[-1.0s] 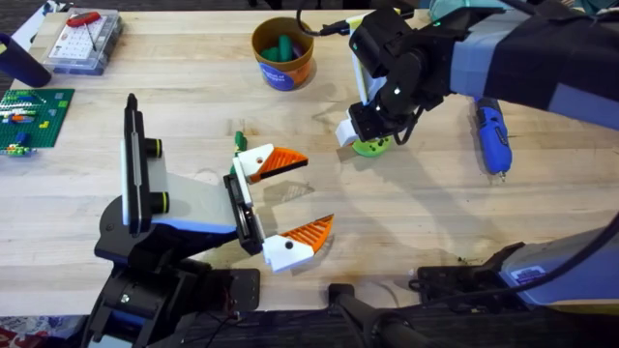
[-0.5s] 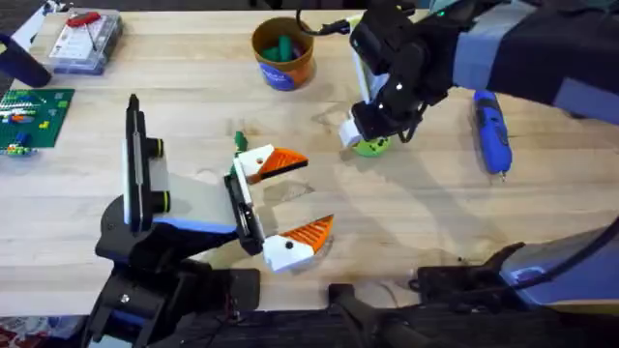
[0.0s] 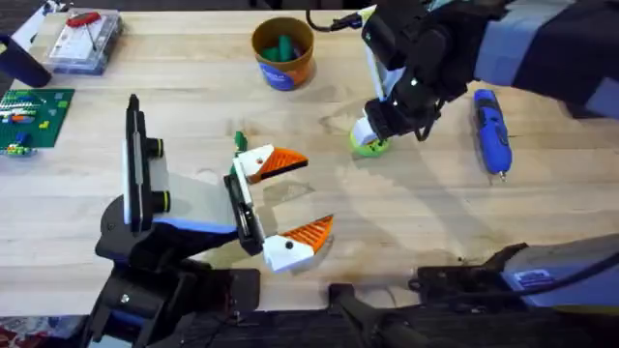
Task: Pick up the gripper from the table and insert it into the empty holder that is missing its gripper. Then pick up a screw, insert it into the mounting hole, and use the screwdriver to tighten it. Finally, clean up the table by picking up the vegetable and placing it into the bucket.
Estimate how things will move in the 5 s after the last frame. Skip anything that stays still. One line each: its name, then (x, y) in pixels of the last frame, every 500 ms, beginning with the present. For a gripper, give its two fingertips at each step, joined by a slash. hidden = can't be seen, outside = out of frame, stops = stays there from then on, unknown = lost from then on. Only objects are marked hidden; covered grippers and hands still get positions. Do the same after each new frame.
robot's right gripper: (374, 141)/(398, 132) (382, 149)/(407, 141) (378, 149)/(402, 142) (375, 144)/(399, 137) (374, 144)/(397, 138) (373, 143)/(393, 137) (377, 143)/(390, 140) (380, 143)/(387, 141) (383, 142)/(383, 142) (385, 140)/(385, 140) (399, 87)/(399, 87)

